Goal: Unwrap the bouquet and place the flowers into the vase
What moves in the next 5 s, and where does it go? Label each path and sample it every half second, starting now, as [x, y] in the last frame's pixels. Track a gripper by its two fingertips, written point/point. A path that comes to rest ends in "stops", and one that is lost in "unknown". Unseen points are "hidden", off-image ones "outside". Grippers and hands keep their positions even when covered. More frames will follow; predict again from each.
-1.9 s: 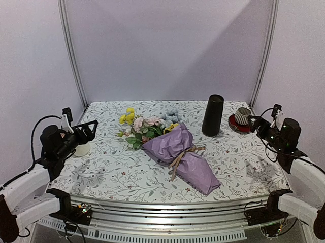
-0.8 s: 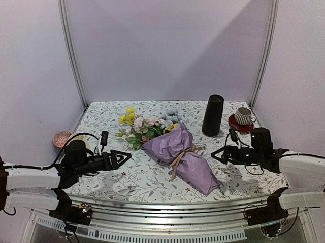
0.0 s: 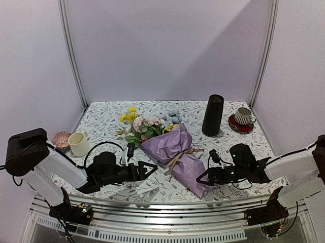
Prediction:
flower bouquet in purple wrapping paper: [168, 149] [157, 149] [157, 149] stops
tan ribbon: [180, 157] [164, 155] [165, 155] [166, 155] [166, 155] [166, 155] [164, 156] [160, 157] stops
robot's left gripper: [147, 169]/[157, 167] [138, 160]/[148, 158] [133, 166]/[142, 167] [144, 173]/[150, 174] [147, 174]/[151, 174] [147, 173]/[147, 173] [143, 166]/[143, 166] [139, 162]/[139, 162] [135, 158]/[135, 158] stops
robot's right gripper: [197, 180]/[207, 180] [173, 184]/[183, 182] [185, 161]/[196, 157] [187, 159]/[199, 153] [190, 163]/[201, 157] [190, 162]/[202, 156] [188, 165]/[198, 160] [168, 183]/[177, 174] [184, 147]/[195, 143] [186, 152]/[197, 148] [181, 169]/[191, 162]

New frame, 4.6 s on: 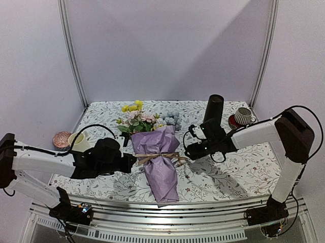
flower bouquet in purple wrapping paper: [154, 150] [154, 150] [154, 150] [154, 150] [154, 150] [154, 150] [154, 150] [155, 149] [157, 146] [157, 143] [158, 151]
tan ribbon: [160, 157] [160, 157] [160, 157] [160, 157] [160, 157] [160, 157] [159, 156] [159, 154] [158, 149] [157, 145] [160, 153]
robot's left gripper: [136, 159]/[136, 159] [136, 159]/[136, 159] [136, 159]/[136, 159] [136, 159]/[136, 159] [136, 159]/[136, 159] [136, 159]/[136, 159] [136, 158]/[136, 158] [137, 156]/[137, 156] [140, 145]/[140, 145] [136, 141]/[136, 141] [131, 142]/[131, 142]
robot's right gripper: [185, 154]/[196, 150] [181, 168]/[192, 161] [183, 156]/[193, 150] [180, 156]/[188, 150] [178, 157]/[185, 150] [176, 157]/[182, 151] [173, 152]/[176, 150] [178, 148]/[179, 148] [177, 141]/[177, 141] [180, 139]/[180, 139] [184, 138]/[185, 138]

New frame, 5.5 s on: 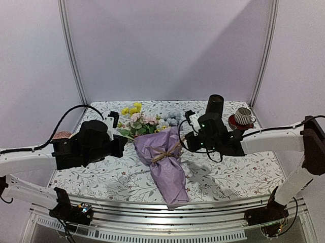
tan ribbon: [161, 152] [160, 152] [159, 150] [157, 148] [156, 147] [157, 148] [163, 162] stops
robot's left gripper: [126, 140]/[126, 140] [121, 137]/[121, 137] [115, 135]/[115, 135] [100, 125]/[100, 125] [83, 118]/[83, 118] [71, 118]/[71, 118] [55, 137]/[73, 128] [75, 137]/[92, 133] [122, 147]/[139, 151] [139, 152]/[152, 158] [153, 154]/[159, 158]
robot's right gripper: [186, 136]/[187, 136] [188, 134]/[188, 134] [189, 129]/[189, 129] [197, 119]/[197, 118] [212, 108]/[213, 108] [220, 111]/[221, 111] [227, 129]/[245, 131] [211, 134]/[225, 133] [173, 164]/[178, 159] [164, 160]/[167, 158] [167, 170]/[169, 169]

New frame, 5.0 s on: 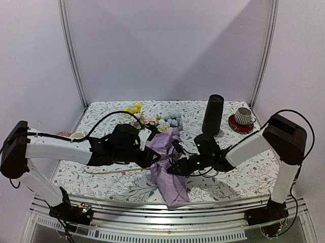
robot's left gripper: [154, 154]/[160, 157] [161, 157]/[164, 160] [162, 159]/[165, 161] [162, 157]/[164, 160] [160, 156]/[160, 156] [150, 158]/[150, 158] [143, 162]/[143, 162] [135, 161]/[135, 161] [131, 156]/[131, 156] [127, 158]/[129, 159] [129, 158]/[138, 160]
robot's right gripper: [168, 171]/[170, 170] [173, 168]/[175, 167] [173, 163]/[176, 162] [174, 163]/[176, 162] [174, 163]/[177, 161] [168, 155]/[172, 152] [172, 155]/[177, 151] [173, 146]/[179, 142] [175, 146]/[181, 141] [172, 154]/[178, 147] [165, 156]/[170, 148]

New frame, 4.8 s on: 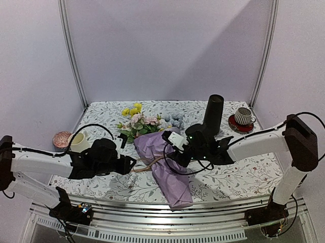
flower bouquet in purple wrapping paper: [159, 152] [161, 152] [163, 151] [165, 150] stops
tan ribbon: [158, 161] [160, 161] [164, 158] [166, 157] [167, 157] [167, 158] [167, 158] [168, 157] stops
robot's left gripper: [127, 159]/[136, 162] [136, 159]/[145, 162] [140, 160]/[140, 161] [139, 159]/[140, 160] [148, 153]/[149, 154] [148, 153]/[150, 154] [148, 153]/[149, 153] [147, 153]/[149, 153] [150, 150]/[154, 152] [162, 148]/[165, 150] [164, 149]/[169, 153]
robot's right gripper: [167, 156]/[172, 148] [167, 156]/[172, 148] [177, 149]/[183, 142] [182, 146]/[189, 139] [181, 152]/[186, 145] [172, 155]/[175, 150] [173, 155]/[174, 153] [178, 146]/[178, 145] [191, 141]/[194, 137] [189, 147]/[192, 142] [188, 147]/[191, 143]

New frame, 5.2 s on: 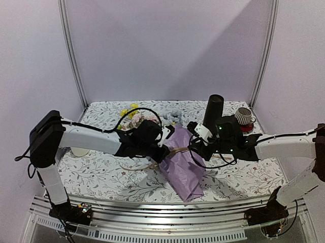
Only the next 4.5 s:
flower bouquet in purple wrapping paper: [167, 150] [167, 150] [167, 150] [167, 150] [167, 150] [165, 150] [162, 150] stops
tan ribbon: [169, 156] [169, 155] [168, 154] [167, 154] [167, 154] [164, 155] [161, 155] [159, 155] stops
robot's left gripper: [166, 150]/[169, 153] [165, 150]/[165, 150] [150, 150]/[150, 150] [144, 152]/[144, 152] [142, 156]/[142, 156] [142, 156]/[142, 156] [143, 155]/[143, 155] [135, 150]/[135, 150] stops
robot's right gripper: [188, 147]/[191, 143] [188, 146]/[192, 141] [188, 143]/[192, 137] [194, 146]/[198, 142] [197, 156]/[211, 150] [195, 172]/[207, 172] [190, 175]/[200, 177] [176, 181]/[184, 182] [186, 164]/[199, 161] [171, 143]/[176, 135]

